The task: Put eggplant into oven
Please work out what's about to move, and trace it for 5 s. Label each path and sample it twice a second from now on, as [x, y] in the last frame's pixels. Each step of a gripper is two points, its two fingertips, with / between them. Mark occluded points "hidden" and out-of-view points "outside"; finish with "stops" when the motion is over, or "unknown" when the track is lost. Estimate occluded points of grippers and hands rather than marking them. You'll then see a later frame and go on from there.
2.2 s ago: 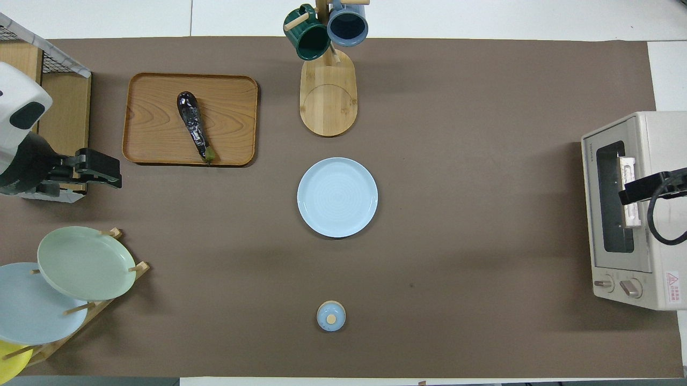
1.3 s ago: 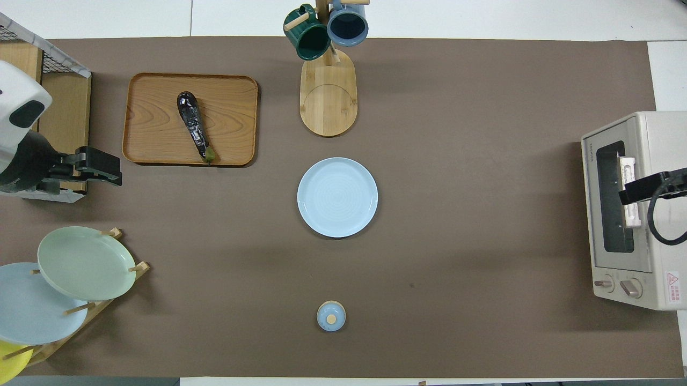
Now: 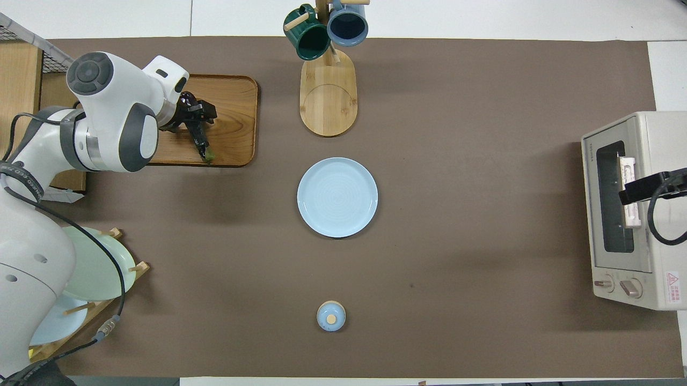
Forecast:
dark purple eggplant: [194, 125] [195, 126] [201, 128] [248, 151] [314, 195] [341, 216] [334, 206] [332, 199] stops
robot's left gripper: [205, 116]/[170, 124] [201, 118]/[183, 123] [200, 119]/[186, 122] [239, 131]/[224, 136] [331, 189]/[317, 194] [343, 205]/[330, 210] [333, 192]/[320, 197] [333, 173]/[298, 190] [270, 136]/[229, 153] [193, 124]/[148, 134] [156, 130]/[106, 135]
robot's right gripper: [682, 189]/[626, 197] [682, 189]/[626, 197] [682, 189]/[626, 197] [682, 189]/[626, 197] [682, 189]/[626, 197] [682, 189]/[626, 197] [680, 191]/[628, 198] [658, 183]/[656, 183] [644, 170]/[643, 170] [646, 177]/[646, 177] [636, 188]/[635, 188]

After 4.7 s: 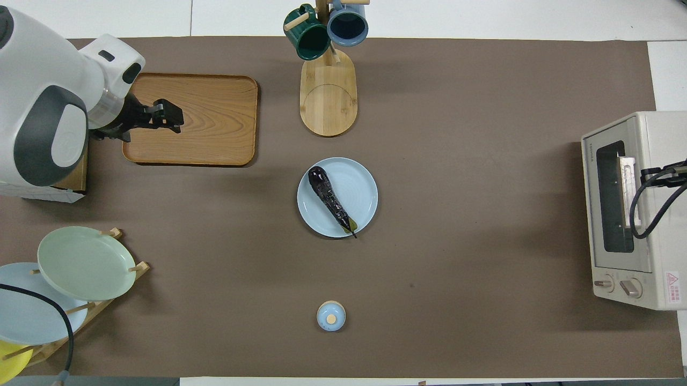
toaster oven door: [616, 195] [616, 195] [616, 195] [616, 195] [615, 195] [607, 195] [583, 196] [571, 198] [557, 201] stops
robot's left gripper: [171, 124]/[125, 133] [139, 138]/[87, 143] [131, 169]/[78, 174] [118, 161]/[63, 169] [117, 169]/[62, 177] [116, 174]/[60, 182] [112, 171]/[55, 179] stops
robot's right gripper: [648, 181]/[648, 181] [612, 193]/[611, 193] [615, 190]/[614, 190] [628, 192]/[628, 192] [627, 192]/[626, 192] [604, 192]/[604, 193] [555, 195]/[555, 195] [538, 197]/[538, 197] [529, 190]/[528, 190] [508, 191]/[508, 191] [471, 190]/[468, 191]

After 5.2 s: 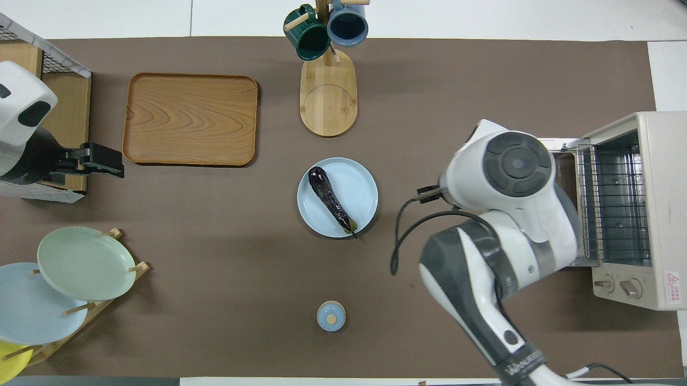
dark purple eggplant: [332, 199] hidden [332, 199] [332, 199] [332, 199] [355, 207] [408, 198] [481, 185] hidden hidden hidden
light blue plate: [337, 197] [337, 197] [337, 197] [337, 197] [337, 197] [354, 210] [408, 203] [484, 193] hidden hidden hidden
robot's right gripper: [432, 188]/[424, 190] [335, 200]/[317, 203] [310, 207]/[289, 211] [315, 212]/[298, 217] [315, 217]/[302, 221] [318, 222]/[317, 222] [355, 212]/[354, 212] [457, 196]/[456, 196] [539, 192]/[538, 193] [566, 195]/[565, 195] [579, 200]/[575, 200]

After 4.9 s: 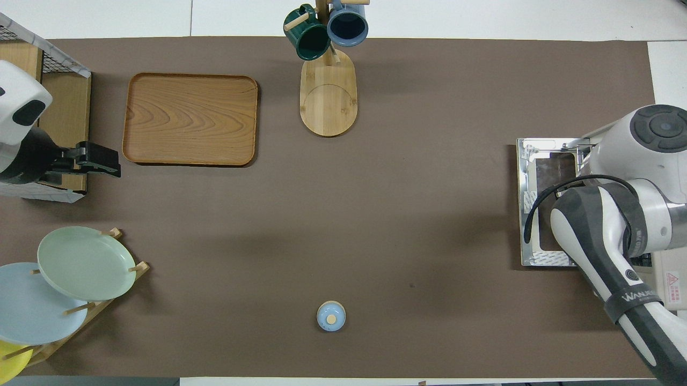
toaster oven door: [556, 202] [556, 202] [556, 202] [556, 202] [556, 202] [556, 202] [556, 202] [556, 202] [557, 201] [566, 199] [599, 196]
robot's right gripper: [580, 198]/[579, 199] [579, 198]/[568, 200] [545, 182]/[544, 182] [510, 193]/[510, 193] [508, 197]/[508, 197] [508, 201]/[507, 201] [504, 206]/[504, 206] [511, 204]/[511, 204] [516, 203]/[516, 203] [542, 190]/[542, 190] [602, 184]/[602, 184]

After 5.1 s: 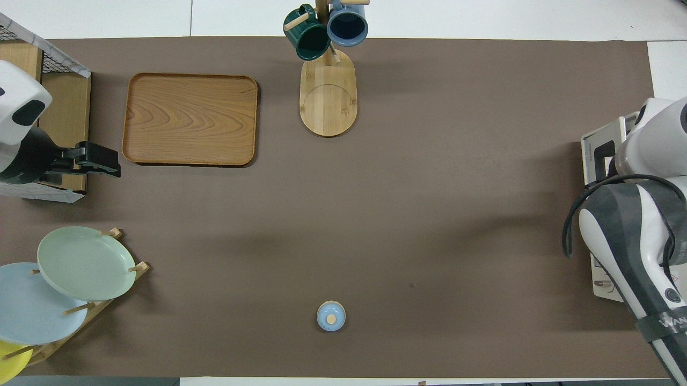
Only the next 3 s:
robot's right gripper: [611, 184]/[611, 184] [638, 185]/[637, 185] [663, 180]/[629, 189] [671, 169]/[613, 185] [670, 172]/[611, 183] [654, 174]/[597, 183] [656, 172]/[598, 181]

